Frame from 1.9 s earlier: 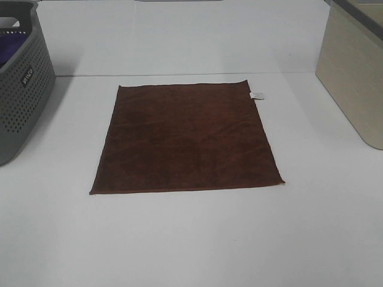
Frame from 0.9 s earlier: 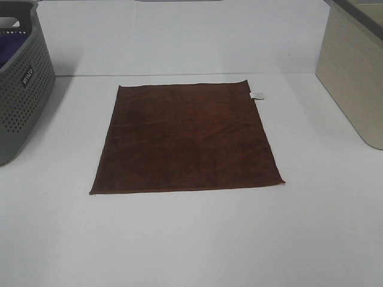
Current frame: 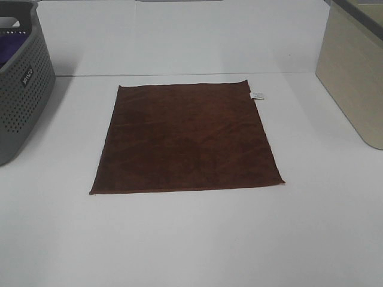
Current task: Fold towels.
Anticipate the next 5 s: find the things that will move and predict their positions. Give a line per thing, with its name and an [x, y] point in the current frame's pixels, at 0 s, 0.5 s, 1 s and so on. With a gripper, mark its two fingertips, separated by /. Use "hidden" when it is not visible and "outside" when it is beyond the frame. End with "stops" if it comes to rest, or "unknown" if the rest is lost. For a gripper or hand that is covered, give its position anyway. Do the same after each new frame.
left gripper: outside outside outside outside outside outside outside [29, 127]/[3, 150] [79, 143]/[46, 165] [102, 147]/[70, 170] [107, 153]/[76, 174]
right gripper: outside outside outside outside outside outside outside outside [305, 127]/[350, 136] [287, 153]/[324, 167] [277, 157]/[309, 174]

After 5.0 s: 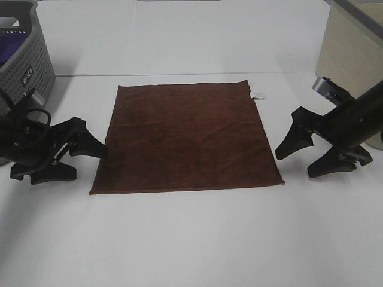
brown towel: [186, 138] [188, 138] [187, 138] [181, 150] [182, 171] [181, 163] [181, 149] [180, 142] [179, 143] [180, 143] [182, 143]
left gripper: [107, 153]/[76, 174] [134, 157]/[111, 175] [128, 175]/[125, 180] [114, 194]/[111, 198] [105, 217]/[102, 222] [109, 178]/[106, 183] [121, 135]/[118, 139] [123, 115]/[120, 119] [122, 121]/[119, 124] [124, 120]/[108, 126] [119, 115]/[94, 124]
right gripper: [277, 157]/[309, 174] [258, 153]/[283, 173] [253, 176]/[256, 181] [254, 193]/[258, 199] [263, 219]/[267, 225] [262, 174]/[266, 179] [254, 127]/[257, 132] [246, 113]/[249, 117] [242, 124]/[245, 128] [229, 115]/[249, 129] [236, 112]/[265, 126]

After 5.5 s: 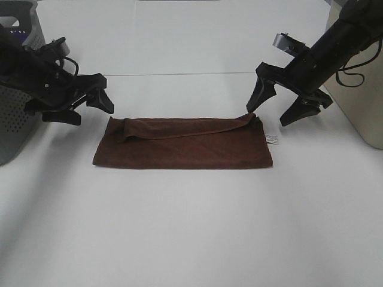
brown towel: [184, 143] [184, 143] [184, 143] [176, 134] [168, 125] [191, 133] [193, 134] stops
left gripper: [113, 111]/[80, 121] [122, 125]/[91, 139] [116, 139]/[113, 143] [124, 106]/[120, 109] [131, 74]/[127, 76] [199, 103]/[195, 105] [193, 90]/[180, 94] [182, 73]/[158, 80] [171, 60]/[138, 69] [160, 67]/[126, 74] [149, 74]/[115, 80]
right gripper: [248, 110]/[282, 124] [251, 114]/[286, 127] [251, 114]/[286, 127] [252, 115]/[287, 127] [253, 115]/[287, 127] [253, 115]/[287, 127] [241, 101]/[272, 117] [229, 85]/[256, 106] [218, 74]/[242, 99] [217, 93]/[242, 114] [216, 113]/[242, 130]

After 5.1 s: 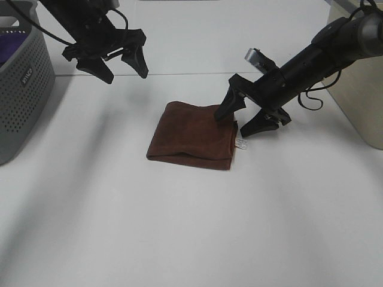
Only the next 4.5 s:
left gripper: [146, 76]/[111, 81] [129, 63]/[92, 66] [116, 15]/[74, 16] outside outside outside outside outside outside outside
right gripper: [216, 118]/[242, 134] [239, 81]/[272, 95] [275, 42]/[316, 54] outside outside outside outside outside outside outside

